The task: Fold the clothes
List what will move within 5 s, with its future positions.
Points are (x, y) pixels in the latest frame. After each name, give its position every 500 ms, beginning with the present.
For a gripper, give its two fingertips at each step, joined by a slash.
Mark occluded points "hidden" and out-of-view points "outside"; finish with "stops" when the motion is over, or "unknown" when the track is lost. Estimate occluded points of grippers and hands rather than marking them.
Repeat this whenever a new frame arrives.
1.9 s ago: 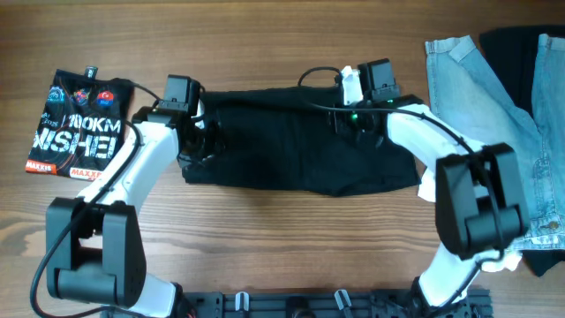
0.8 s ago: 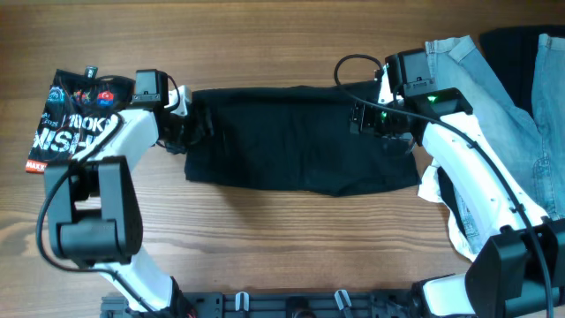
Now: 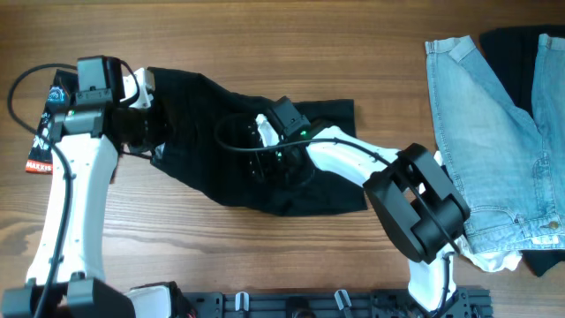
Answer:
black shorts: (254, 147) (254, 148) (285, 151) (305, 154) (305, 157) (305, 159) (302, 157) (301, 157) (215, 109) (157, 98) (118, 111)
robot's left gripper: (181, 125)/(181, 125) (178, 131)/(178, 131) (253, 130)/(253, 129) (305, 135)/(306, 134) (316, 144)/(332, 141) (253, 127)/(273, 122) (234, 185)/(256, 179) (251, 127)/(286, 136) (251, 126)/(252, 126) (70, 91)/(74, 89) (44, 103)/(57, 94)
robot's right gripper: (247, 176)/(259, 174) (333, 154)/(353, 156) (349, 186)/(364, 187) (346, 187)/(362, 188) (387, 123)/(411, 128) (308, 205)/(326, 202) (350, 156)/(371, 161) (351, 155)/(373, 160) (359, 158)/(387, 163) (363, 156)/(392, 161) (363, 156)/(392, 161)

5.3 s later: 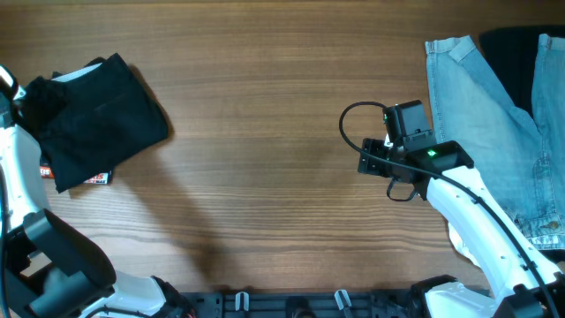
robot's left gripper: (31, 114)/(56, 92) (71, 144)/(94, 122) (132, 102)/(164, 87) (179, 175)/(223, 168) (155, 178)/(202, 171) (156, 180)/(202, 173) (156, 181)/(202, 174) (156, 181)/(202, 174) (156, 181)/(202, 174) (148, 192)/(194, 183) (159, 167)/(205, 172)
robot's right gripper: (363, 156)/(393, 161) (363, 159)/(393, 164) (342, 122)/(382, 127) (348, 185)/(388, 194) (388, 184)/(432, 192) (387, 182)/(427, 196) (386, 173)/(435, 159) stops

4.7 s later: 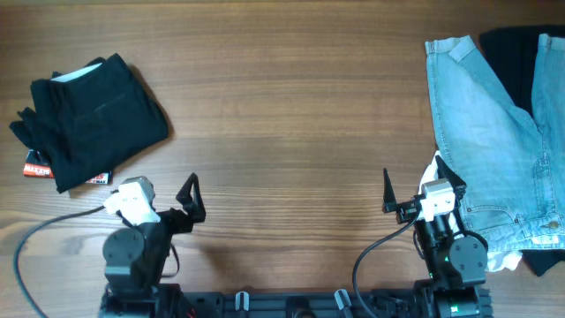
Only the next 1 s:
robot's left gripper: (151, 182)/(193, 175) (159, 166)/(205, 172) (159, 166)/(205, 172)

